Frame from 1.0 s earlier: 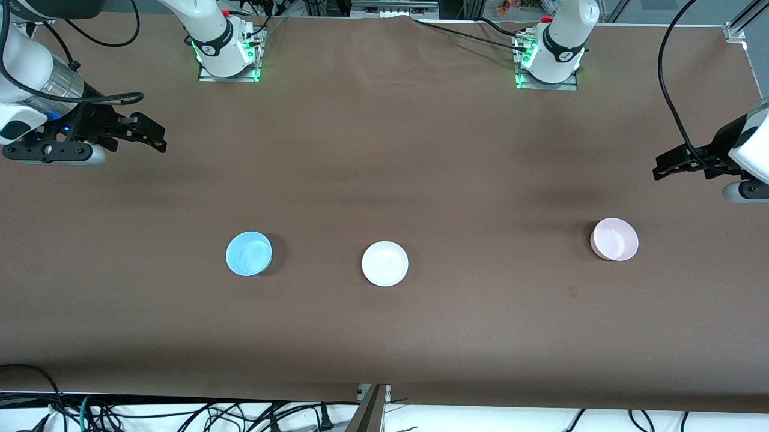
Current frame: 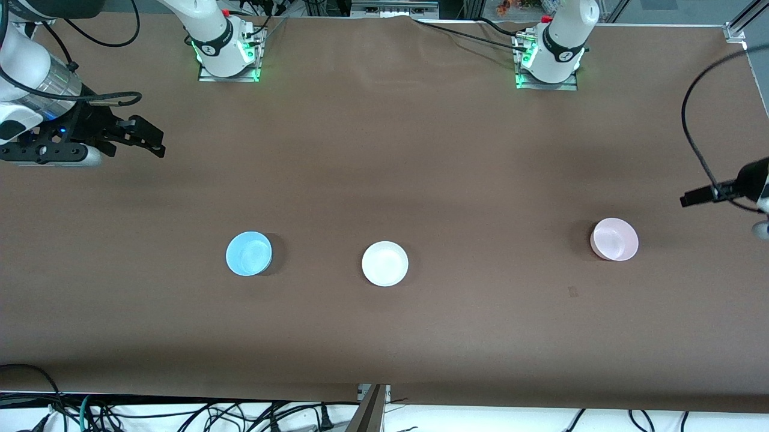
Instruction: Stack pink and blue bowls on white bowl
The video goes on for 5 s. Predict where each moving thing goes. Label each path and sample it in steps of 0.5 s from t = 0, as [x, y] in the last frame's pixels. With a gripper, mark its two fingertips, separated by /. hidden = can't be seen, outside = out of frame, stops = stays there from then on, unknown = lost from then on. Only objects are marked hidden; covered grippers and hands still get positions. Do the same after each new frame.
pink bowl: [614, 240] [614, 240] [614, 240] [614, 240] [613, 241] [606, 248] [525, 267] [432, 269] [391, 263] stops
robot's left gripper: [683, 202]/[724, 195] [652, 231]/[683, 226] [635, 239]/[663, 236] [625, 240]/[645, 238] [628, 240]/[631, 239] [627, 246]/[627, 246] [541, 263]/[542, 263] [449, 264]/[450, 263] [407, 259]/[408, 258] stops
robot's right gripper: [117, 153]/[161, 154] [115, 157]/[160, 157] [111, 158]/[156, 159] [109, 164]/[154, 165] [109, 166]/[154, 168] [110, 167]/[155, 169] [114, 173]/[158, 175] [132, 186]/[173, 189] [154, 207]/[193, 209] [178, 223]/[214, 223] [201, 248]/[233, 248]

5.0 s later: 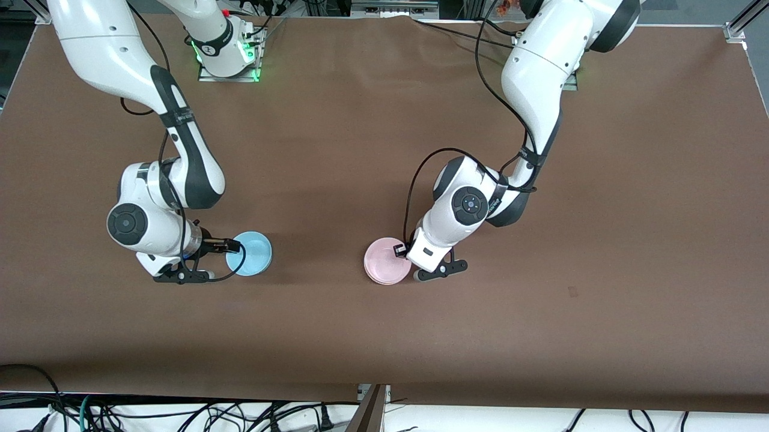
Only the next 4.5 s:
blue bowl: [249, 253] [251, 255] [254, 256] [279, 258] [353, 258] [383, 263] stops
robot's left gripper: [407, 255]/[408, 255] [402, 258]/[414, 254] [444, 262]/[476, 250] [578, 248]/[615, 240] [654, 207]/[695, 201] [652, 188]/[699, 184] [653, 190]/[700, 186] [650, 195]/[696, 192] stops
robot's right gripper: [202, 249]/[234, 249] [215, 254]/[236, 255] [230, 256]/[231, 256] [256, 251]/[257, 252] [354, 240]/[355, 241] [366, 249]/[366, 249] [370, 248]/[370, 248] [368, 248]/[369, 249] [361, 245]/[372, 254] [311, 242]/[340, 261]

